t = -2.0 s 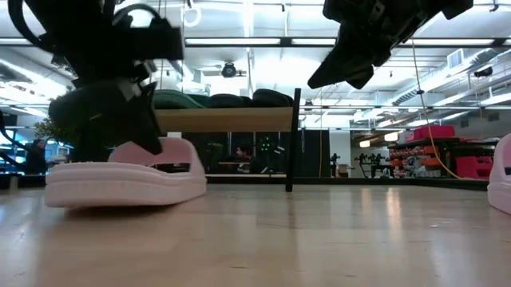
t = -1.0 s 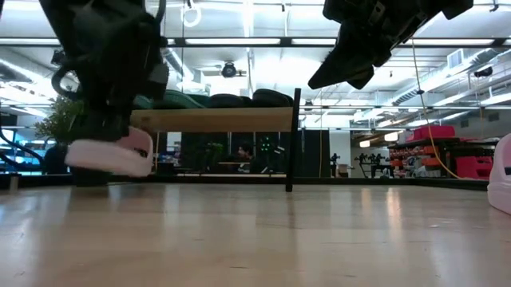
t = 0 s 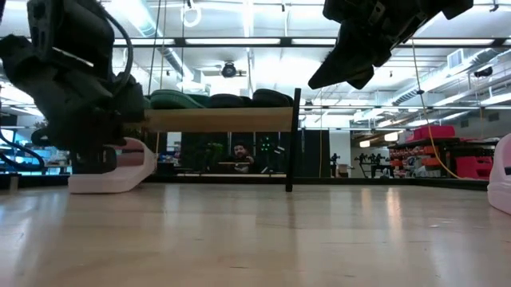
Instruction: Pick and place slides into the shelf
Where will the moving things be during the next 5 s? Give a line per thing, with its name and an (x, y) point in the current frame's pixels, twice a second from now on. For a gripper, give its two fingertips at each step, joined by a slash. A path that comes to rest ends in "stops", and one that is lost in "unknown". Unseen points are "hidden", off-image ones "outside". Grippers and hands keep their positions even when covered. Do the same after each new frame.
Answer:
pink slide sandal: (112, 169) (116, 171) (122, 173) stops
pink slide sandal: (503, 177) (503, 177) (503, 177) (503, 177) (503, 177) (503, 177) (503, 177) (500, 178) (485, 171) (460, 154) (357, 111)
robot's left gripper: (124, 142)/(124, 143) (126, 142)/(127, 149) (135, 136)/(133, 154) (157, 97)/(157, 111) (174, 80)/(175, 90) (179, 83)/(181, 90) (182, 84)/(184, 91) (184, 85)/(187, 91) (184, 86)/(187, 91) (185, 86)/(187, 91) (168, 73)/(171, 77)
robot's right gripper: (311, 83)/(311, 83) (311, 83)/(310, 83) (311, 83)/(311, 83) (339, 52)/(335, 58) outside outside outside outside outside (473, 132)/(473, 132) (337, 75)/(337, 75)

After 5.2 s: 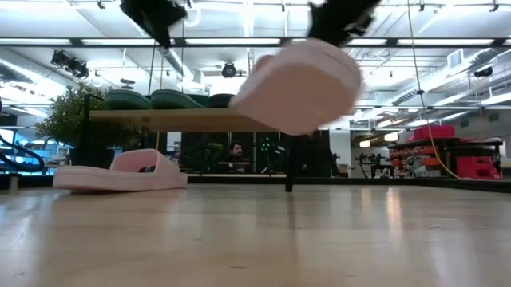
pink slide sandal: (297, 88) (267, 112) (237, 136) (220, 164) (205, 165) stops
robot's left gripper: (166, 48)/(169, 51) (149, 15)/(152, 16) (147, 14)/(150, 15) (147, 13)/(150, 14) (147, 14)/(150, 14) (147, 17)/(148, 17) (132, 55)/(132, 55) (117, 130)/(117, 130) (124, 144)/(125, 144) (129, 169)/(130, 169) (141, 167)/(141, 167)
robot's right gripper: (299, 71)/(299, 71) (233, 97)/(233, 97) (224, 129)/(224, 129) (228, 146)/(228, 146) (214, 145)/(216, 144) (206, 101)/(215, 103) (220, 55)/(220, 56) (220, 91)/(220, 91) (221, 116)/(222, 116) (217, 133)/(217, 133) (209, 136)/(209, 136)

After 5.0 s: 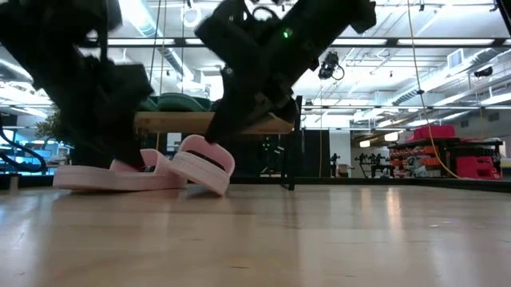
pink slide sandal: (202, 165) (201, 168) (200, 171) (200, 174) (202, 173) (207, 173) (205, 173) (202, 174) (198, 174) (193, 174) (189, 174)
robot's left gripper: (141, 167)/(141, 167) (147, 193)/(147, 193) (155, 190)/(155, 190) (167, 185)/(167, 185) (173, 184)/(173, 184) (176, 134)/(176, 134) (148, 79)/(148, 80) (161, 56)/(162, 57) stops
robot's right gripper: (209, 136)/(209, 136) (191, 135)/(191, 135) (187, 132)/(187, 132) (187, 132)/(187, 132) (193, 140)/(194, 140) (227, 165)/(227, 165) (227, 180)/(227, 180) (214, 183)/(214, 183) (222, 178)/(222, 178) (218, 167)/(218, 167) (206, 161)/(206, 161)

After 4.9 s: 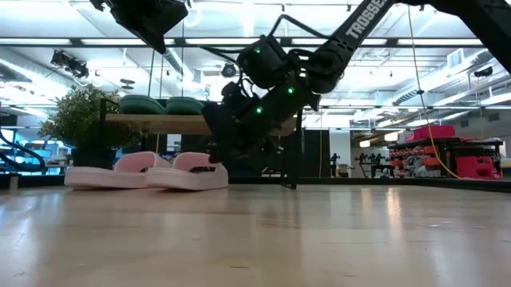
pink slide sandal: (123, 173) (123, 173) (123, 173) (123, 173) (123, 173) (125, 173) (130, 173) (137, 172) stops
robot's left gripper: (163, 53)/(163, 53) (143, 65)/(143, 65) (70, 132)/(70, 132) (22, 149)/(23, 149) (31, 166)/(32, 167) (44, 173)/(44, 173) (86, 175)/(87, 176) (106, 174)/(106, 174) (112, 170)/(113, 171) (116, 156)/(117, 156) (139, 54)/(140, 54)
robot's right gripper: (209, 157)/(209, 157) (178, 138)/(178, 138) (176, 143)/(176, 143) (176, 143)/(176, 143) (175, 142)/(175, 142) (184, 156)/(184, 156) stops

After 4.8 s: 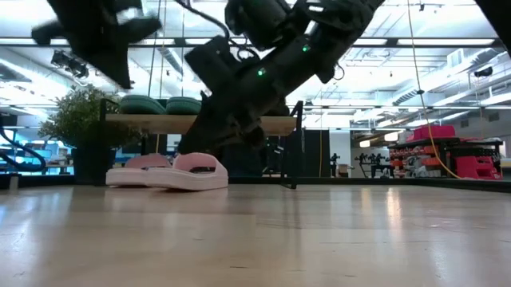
robot's left gripper: (125, 95)/(126, 95) (151, 39)/(152, 39) (158, 30)/(159, 30) (159, 29)/(160, 29) (159, 29)/(160, 29) (158, 31)/(159, 30) (149, 18)/(151, 17) outside outside outside outside
robot's right gripper: (178, 147)/(178, 147) (170, 177)/(170, 177) (182, 177)/(182, 177) (196, 178)/(196, 178) (192, 178)/(192, 178) (184, 159)/(185, 159) (253, 62)/(253, 62) outside outside outside outside

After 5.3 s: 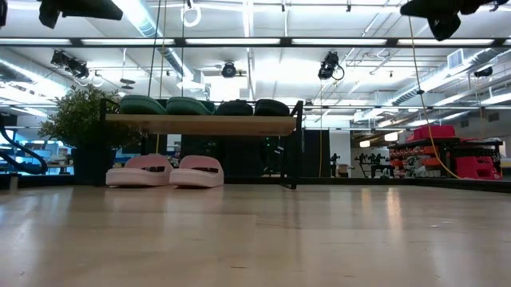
robot's left gripper: (122, 18)/(123, 15) outside outside (157, 17)/(155, 14) (151, 49)/(149, 47) (153, 48)/(152, 46) (140, 49)/(138, 47) (131, 47)/(130, 45) (134, 65)/(133, 63) (134, 75)/(132, 73) (134, 73)/(132, 71)
robot's right gripper: (402, 9)/(402, 9) (397, 0)/(397, 1) outside (393, 9)/(392, 10) (388, 50)/(388, 51) (389, 60)/(389, 61) (395, 67)/(394, 68) (396, 84)/(396, 84) stops

